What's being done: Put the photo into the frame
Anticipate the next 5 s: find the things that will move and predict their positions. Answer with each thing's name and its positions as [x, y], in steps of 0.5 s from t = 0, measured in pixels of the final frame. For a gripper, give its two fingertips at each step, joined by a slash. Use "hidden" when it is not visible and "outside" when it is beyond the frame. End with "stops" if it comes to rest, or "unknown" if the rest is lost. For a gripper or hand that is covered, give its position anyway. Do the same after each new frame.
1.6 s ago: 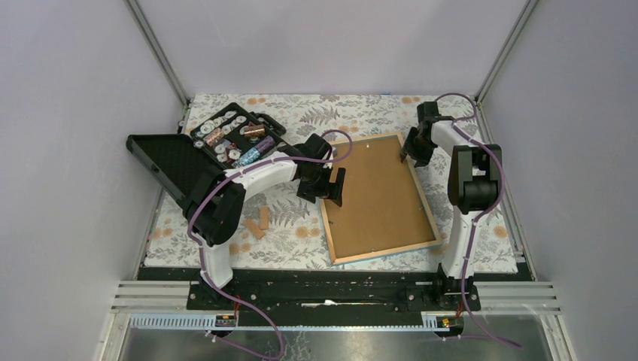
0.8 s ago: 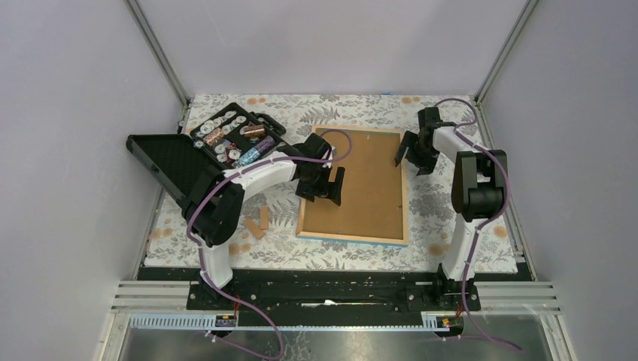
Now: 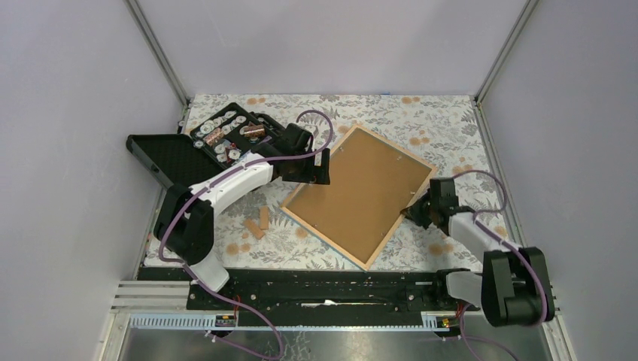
robot's left gripper: [302, 180]/[328, 182] [298, 213]/[323, 207] [298, 224]/[322, 216] [302, 223]/[325, 215] [293, 215]/[318, 211] [293, 210]/[318, 207] [293, 210]/[318, 207] [293, 209]/[317, 205] stops
robot's right gripper: [404, 213]/[405, 214] [398, 199]/[412, 219] [410, 149]/[430, 165] [412, 154]/[433, 167] [415, 187]/[436, 202] [414, 192]/[437, 204] [413, 190]/[437, 202] [416, 192]/[434, 200] [419, 192]/[428, 196] [413, 192]/[432, 201] [413, 194]/[432, 203]

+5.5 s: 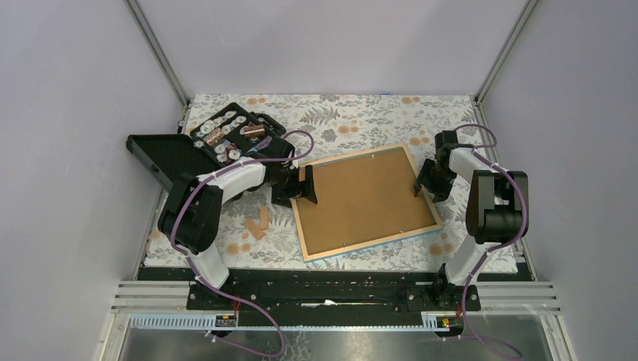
blue-edged wooden picture frame with photo: [360, 198] [360, 198] [361, 198] [362, 197] [362, 197] [362, 197] [362, 197] [378, 204] [392, 205] [393, 196] [392, 192]
robot's left gripper: [293, 206]/[317, 202] [293, 206]/[317, 202] [294, 206]/[318, 202] [297, 204]/[320, 199] [289, 189]/[314, 186] [256, 165]/[283, 159] [253, 167]/[281, 160] [264, 169]/[290, 163] [301, 206]/[317, 193] [319, 216]/[329, 202] [327, 204]/[330, 201]
robot's right gripper: [416, 195]/[431, 201] [416, 195]/[431, 200] [422, 199]/[433, 201] [426, 192]/[427, 192] [397, 193]/[421, 196] [343, 225]/[363, 212] [334, 262]/[340, 240] [336, 244]/[336, 244] [340, 235]/[340, 235] [341, 220]/[341, 220] [343, 216]/[343, 216]

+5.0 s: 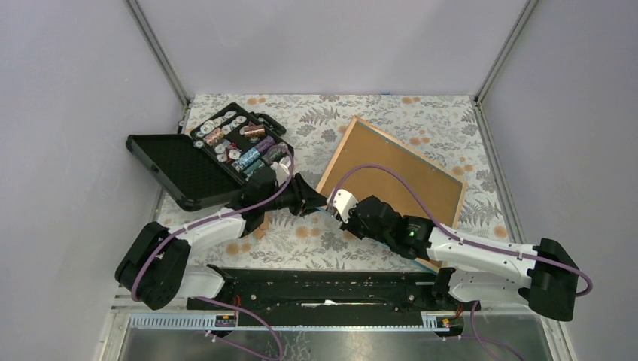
blue-edged wooden picture frame with photo: [392, 192] [388, 185] [378, 174] [374, 170] [374, 169] [370, 166] [372, 139] [362, 122] [366, 157] [373, 174] [391, 180]
robot's left gripper: [327, 204]/[330, 201] [325, 188]/[329, 186] [313, 169]/[316, 165] [311, 167]/[314, 163] [310, 165]/[313, 161] [303, 168]/[317, 155] [222, 128]/[249, 115] [224, 152]/[252, 141] [227, 152]/[256, 142] [235, 154]/[263, 144] [238, 154]/[266, 145]
robot's right gripper: [343, 216]/[343, 216] [334, 223]/[355, 200] [345, 213]/[372, 197] [348, 200]/[366, 188] [363, 193]/[369, 189] [365, 191]/[369, 187] [370, 151]/[376, 147] [358, 123]/[365, 122] [389, 146]/[392, 149] [405, 164]/[407, 168] [423, 171]/[425, 176]

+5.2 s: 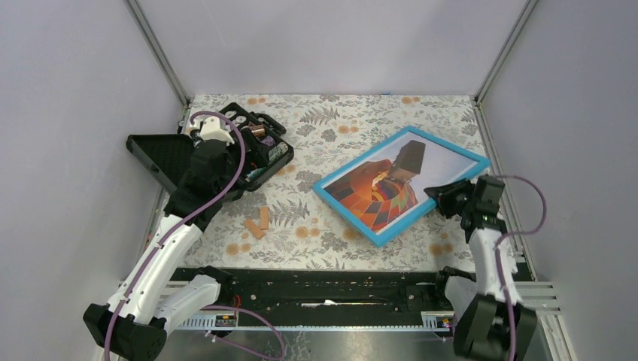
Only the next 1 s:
blue-edged wooden picture frame with photo: [401, 182] [435, 194] [429, 208]
robot's right gripper: [427, 189]/[429, 195] [455, 210]/[455, 217] [445, 225]/[453, 253]

